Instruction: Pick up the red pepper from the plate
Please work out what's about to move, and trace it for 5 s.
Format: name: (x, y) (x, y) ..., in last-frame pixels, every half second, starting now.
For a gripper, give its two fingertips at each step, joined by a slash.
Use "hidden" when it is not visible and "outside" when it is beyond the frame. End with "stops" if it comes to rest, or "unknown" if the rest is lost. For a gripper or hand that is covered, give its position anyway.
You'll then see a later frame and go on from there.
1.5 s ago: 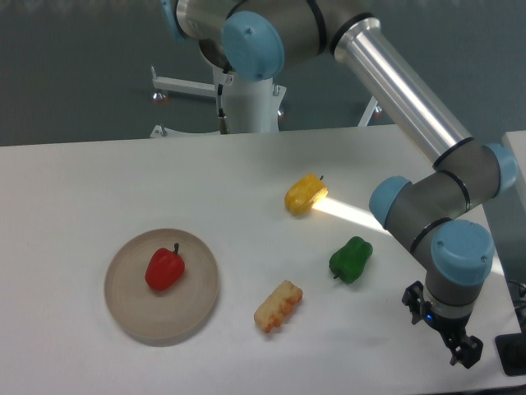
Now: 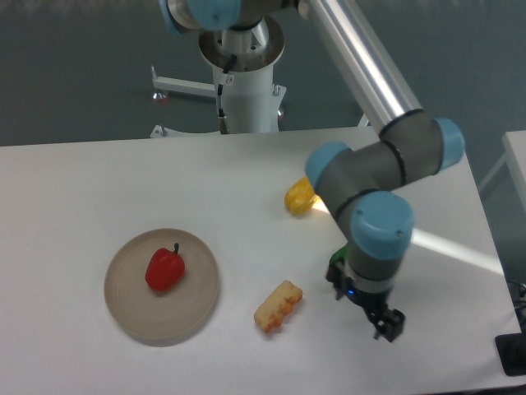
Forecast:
red bell pepper: (165, 269) (165, 269) (165, 269) (165, 269) (165, 269) (165, 269) (165, 269) (164, 270) (181, 269) (235, 265) (270, 262)
gripper: (381, 335)/(345, 299) (303, 301)/(262, 273) (234, 266)/(192, 245) (201, 262)/(161, 242) (192, 270)/(153, 252) (185, 274)/(147, 255) (186, 275)/(148, 257) (179, 273)/(154, 261) (177, 274)/(154, 262) (217, 269)/(195, 255) (312, 269)/(291, 251)

